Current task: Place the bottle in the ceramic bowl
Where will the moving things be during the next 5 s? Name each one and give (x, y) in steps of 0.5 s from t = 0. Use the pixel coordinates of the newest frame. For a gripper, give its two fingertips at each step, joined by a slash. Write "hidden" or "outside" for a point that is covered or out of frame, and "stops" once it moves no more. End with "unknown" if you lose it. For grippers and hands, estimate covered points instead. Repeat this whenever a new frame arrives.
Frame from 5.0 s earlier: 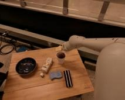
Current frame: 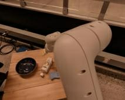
robot's right gripper: (43, 55)/(53, 52) (41, 56)/(50, 54) (40, 59)/(50, 55) (41, 59)/(50, 56) (41, 61)/(51, 57) (43, 63)/(53, 60) (43, 64)/(53, 62) (43, 65)/(52, 63) (44, 65)/(50, 63) (44, 64)/(48, 63) (43, 64)/(47, 63)

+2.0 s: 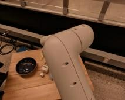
small white bottle: (47, 66) (47, 66) (46, 66) (46, 66) (46, 66) (46, 65) (46, 65) (43, 65) (41, 64) (38, 63) (36, 63)
robot's right gripper: (41, 61)/(51, 57) (43, 63)/(53, 60) (43, 64)/(53, 62) (43, 65)/(52, 63) (44, 65)/(50, 63) (44, 64)/(48, 63) (43, 64)/(47, 63) (40, 65)/(48, 62) (42, 64)/(46, 63) (43, 63)/(44, 63) (42, 58)/(42, 58)

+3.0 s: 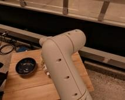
small white bottle: (46, 65) (43, 65) (41, 64) (38, 63) (36, 63) (34, 62) (31, 61) (29, 61) (26, 60) (24, 59) (21, 59)
robot's right gripper: (43, 64)/(47, 63) (40, 65)/(48, 62) (42, 64)/(46, 63) (43, 63)/(44, 63) (42, 58)/(42, 58) (32, 50)/(33, 49) (28, 50)/(28, 50) (24, 54)/(24, 53) (21, 55)/(22, 54) (20, 55)/(21, 55) (18, 56)/(21, 55)

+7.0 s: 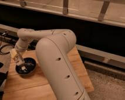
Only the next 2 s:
small white bottle: (18, 59) (18, 60) (19, 60) (20, 61) (23, 59)
robot's right gripper: (15, 58)/(19, 56) (14, 58)/(18, 57) (15, 58)/(20, 57) (12, 58)/(25, 56) (12, 58)/(25, 56)

